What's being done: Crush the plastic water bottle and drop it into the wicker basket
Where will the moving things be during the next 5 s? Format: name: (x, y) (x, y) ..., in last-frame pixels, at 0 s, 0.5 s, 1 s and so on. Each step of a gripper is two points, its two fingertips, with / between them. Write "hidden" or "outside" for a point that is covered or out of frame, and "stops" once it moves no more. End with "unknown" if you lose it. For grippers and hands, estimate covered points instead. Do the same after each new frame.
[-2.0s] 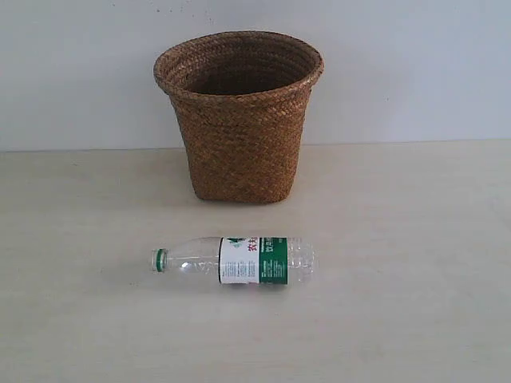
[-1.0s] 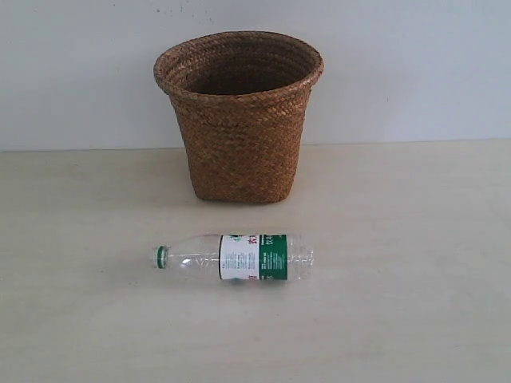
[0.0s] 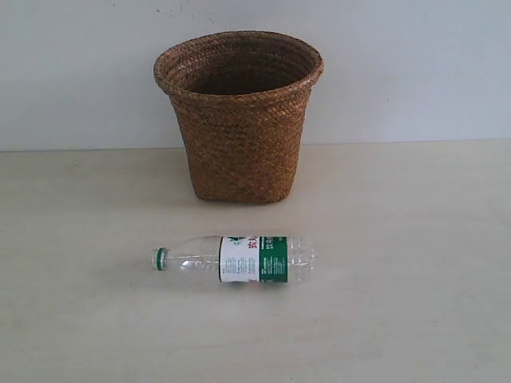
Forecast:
clear plastic water bottle with green and white label: (238, 259) (238, 260) (239, 258) (239, 258) (240, 259) (244, 263) (249, 271) (256, 279) (261, 280) (266, 281) (266, 282)
robot's left gripper: outside (89, 229)/(88, 247) (143, 213)/(139, 271) (179, 235)/(175, 290) (182, 244)/(179, 294) (181, 257)/(179, 283) (188, 269)/(184, 295) (191, 279)/(186, 306) (196, 277)/(191, 304) (205, 272)/(200, 300) (205, 272)/(200, 299)
robot's right gripper: outside outside outside outside outside outside outside outside outside (509, 124)/(509, 125) (439, 248)/(439, 248)

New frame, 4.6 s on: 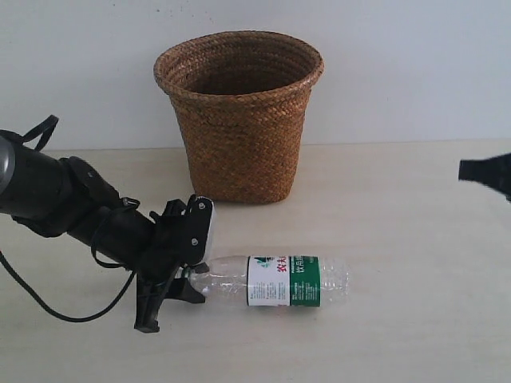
clear plastic water bottle with green and white label: (267, 281) (265, 282) (264, 283) (263, 284) (262, 285) (262, 283) (259, 279) (252, 273) (246, 268) (248, 266) (251, 263)
robot's left gripper: (205, 272)/(200, 300) (205, 272)/(200, 299) (204, 271)/(200, 298) (205, 272)/(201, 300) (201, 266)/(201, 303) (199, 275)/(198, 300) (195, 271)/(194, 295) (195, 270)/(193, 294) (190, 265)/(189, 289) stops
robot's right gripper: (497, 178)/(497, 178) (360, 248)/(360, 248) (306, 280)/(306, 280) (299, 299)/(299, 299) (299, 301)/(299, 301) (298, 295)/(298, 295) (289, 262)/(289, 262) (257, 261)/(257, 261) (246, 279)/(246, 279) (243, 277)/(243, 277) (249, 245)/(249, 245)

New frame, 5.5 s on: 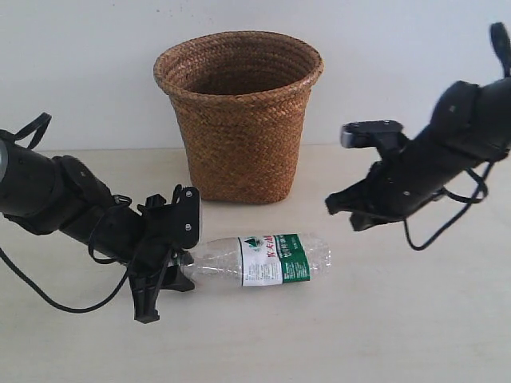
clear plastic water bottle with green and white label: (255, 260) (255, 260) (255, 261) (257, 259) (264, 248) (273, 213) (281, 134) hidden (250, 108) hidden hidden
robot's left gripper: (190, 265)/(190, 289) (190, 265)/(190, 289) (190, 265)/(190, 289) (190, 265)/(190, 289) (190, 266)/(190, 289) (202, 247)/(202, 272) (183, 73)/(200, 92) outside/(218, 4) outside outside outside
robot's right gripper: (354, 224)/(354, 224) (496, 207)/(497, 207) outside outside outside outside stops

